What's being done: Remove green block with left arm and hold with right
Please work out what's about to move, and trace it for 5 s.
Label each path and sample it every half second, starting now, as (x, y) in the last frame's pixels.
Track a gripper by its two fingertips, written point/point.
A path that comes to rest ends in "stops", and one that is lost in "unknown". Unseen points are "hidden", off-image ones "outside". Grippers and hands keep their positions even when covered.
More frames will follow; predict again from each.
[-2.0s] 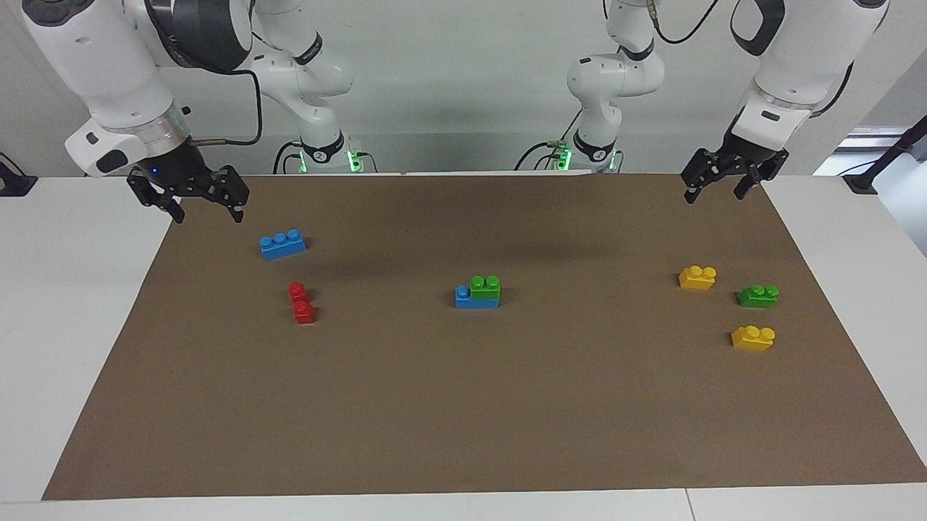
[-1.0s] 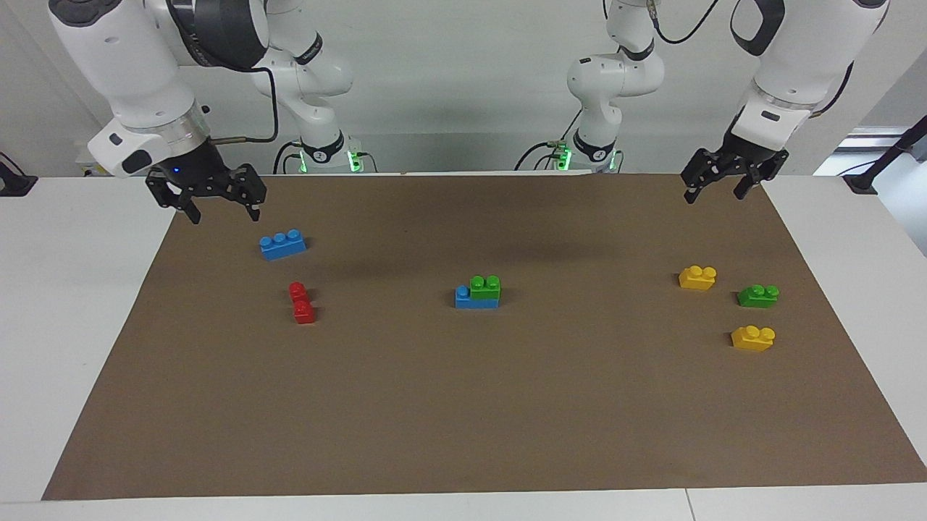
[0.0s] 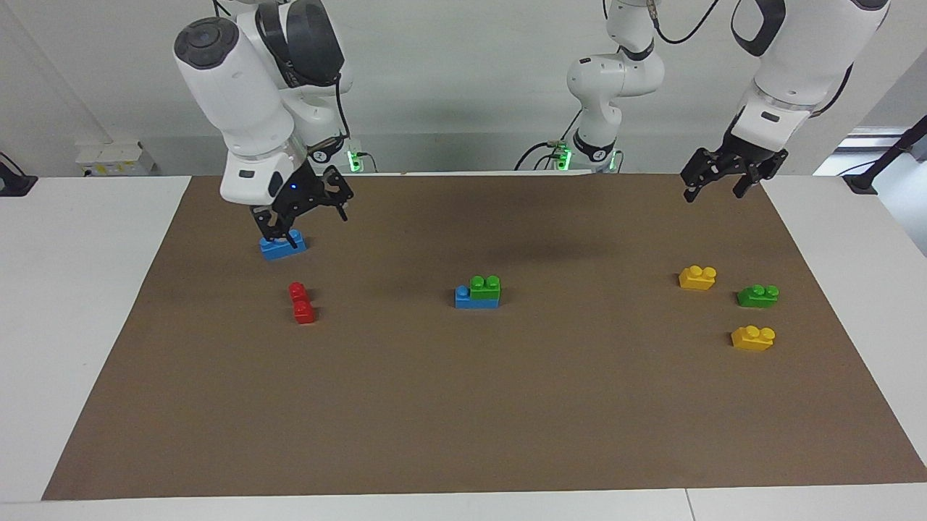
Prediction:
robot's left gripper: (692, 198)/(738, 193) (688, 200)/(730, 189) (659, 204)/(692, 185) (628, 206)/(648, 179) (583, 207)/(591, 178) (552, 224)/(552, 195) (526, 258)/(521, 227) (516, 273)/(509, 242) (513, 285)/(503, 253) (499, 301)/(490, 269) (500, 305)/(490, 273)
robot's right gripper: (295, 243)/(341, 218) (357, 283)/(391, 251) (395, 300)/(416, 267) (425, 306)/(434, 274) (446, 295)/(449, 263) (449, 297)/(449, 266) (453, 307)/(453, 277) (463, 307)/(462, 278) stops

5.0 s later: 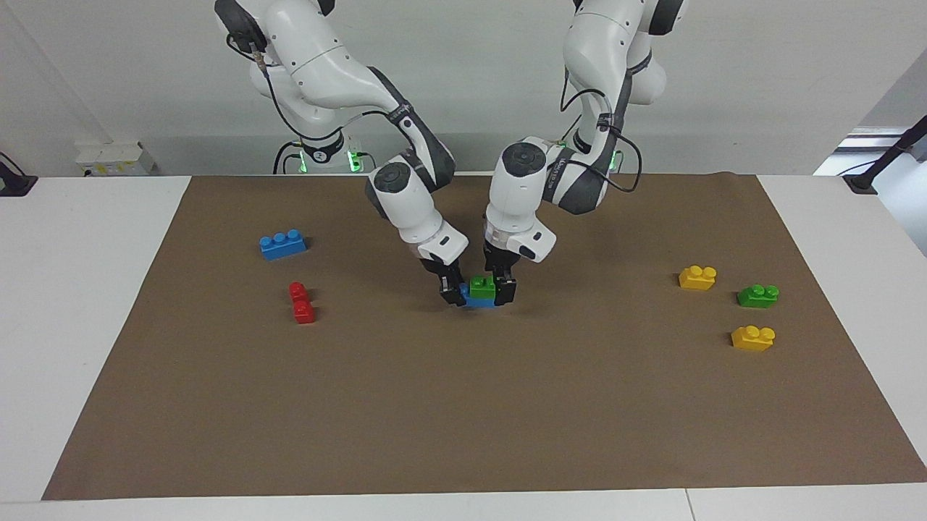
green block: (485, 288) (485, 285) (485, 282) (485, 282) (485, 282) (491, 281) (505, 274) (536, 271) (575, 279) (615, 286) (640, 290)
robot's left gripper: (500, 305)/(490, 273) (499, 306)/(489, 275) (495, 305)/(486, 273) (496, 303)/(487, 272) (493, 298)/(488, 279) (496, 290)/(492, 278) (512, 280)/(508, 268) (544, 279)/(540, 266) (584, 287)/(578, 275) (635, 295)/(631, 282) (670, 297)/(667, 284)

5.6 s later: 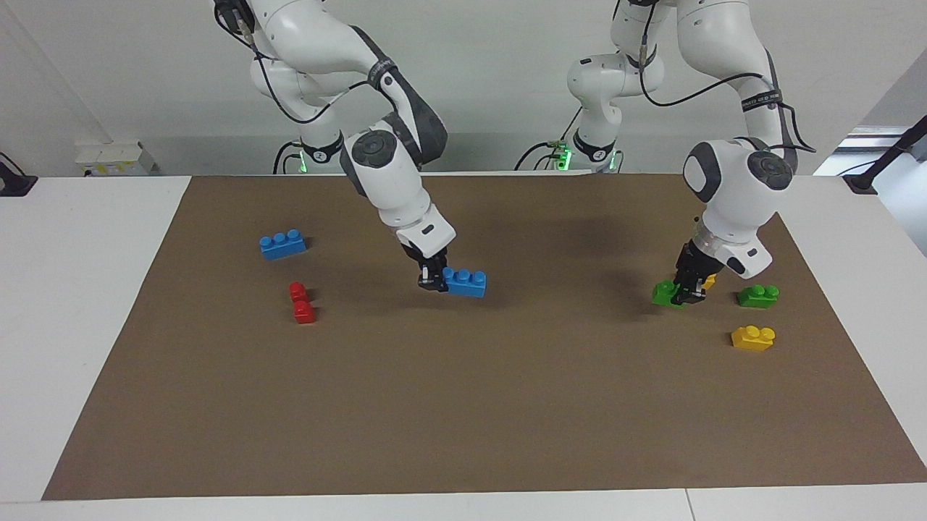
green block: (668, 294) (670, 305) (674, 312) stops
long blue block: (463, 284) (400, 284) (325, 285) (255, 291) (238, 298) (251, 299) (257, 298) stops
robot's left gripper: (678, 303)/(677, 291) (678, 314)/(677, 302) (685, 320)/(683, 309) (684, 324)/(684, 312) (684, 325)/(684, 313) (683, 325)/(684, 312) (691, 323)/(692, 293) (703, 307)/(708, 277) (707, 281)/(728, 258) (704, 243)/(740, 230) (701, 221)/(744, 215)
robot's right gripper: (446, 292)/(448, 279) (378, 289)/(385, 275) (304, 283)/(315, 270) (231, 287)/(245, 276) (227, 287)/(244, 281) (244, 287)/(259, 284) (251, 286)/(266, 283) (241, 285)/(276, 278) (216, 275)/(261, 266) (256, 248)/(304, 233) (264, 231)/(312, 216)

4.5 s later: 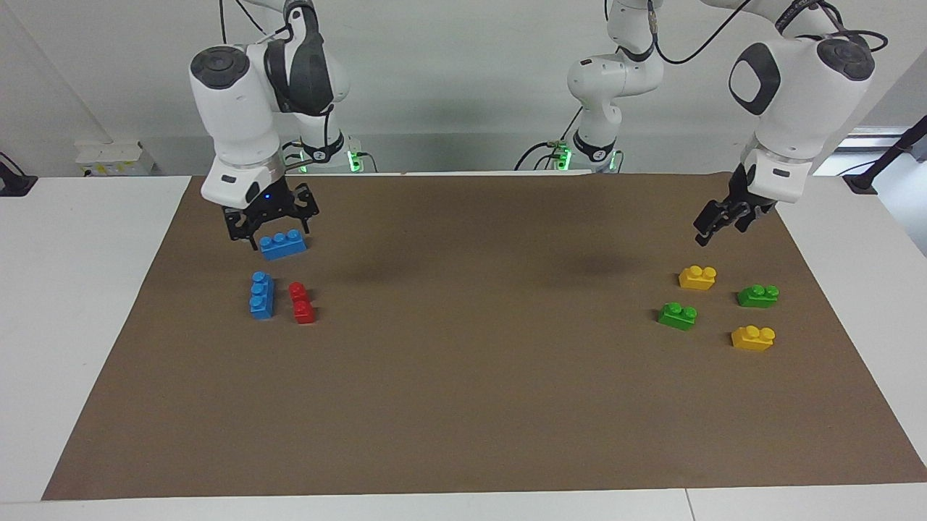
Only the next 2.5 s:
robot's left gripper: (704, 243)/(740, 230) (701, 221)/(745, 215) (709, 206)/(754, 200) (699, 209)/(745, 205) stops
robot's right gripper: (257, 248)/(304, 233) (263, 231)/(311, 216) (222, 227)/(274, 217) (203, 225)/(257, 218) (186, 224)/(241, 219) (186, 224)/(240, 221)

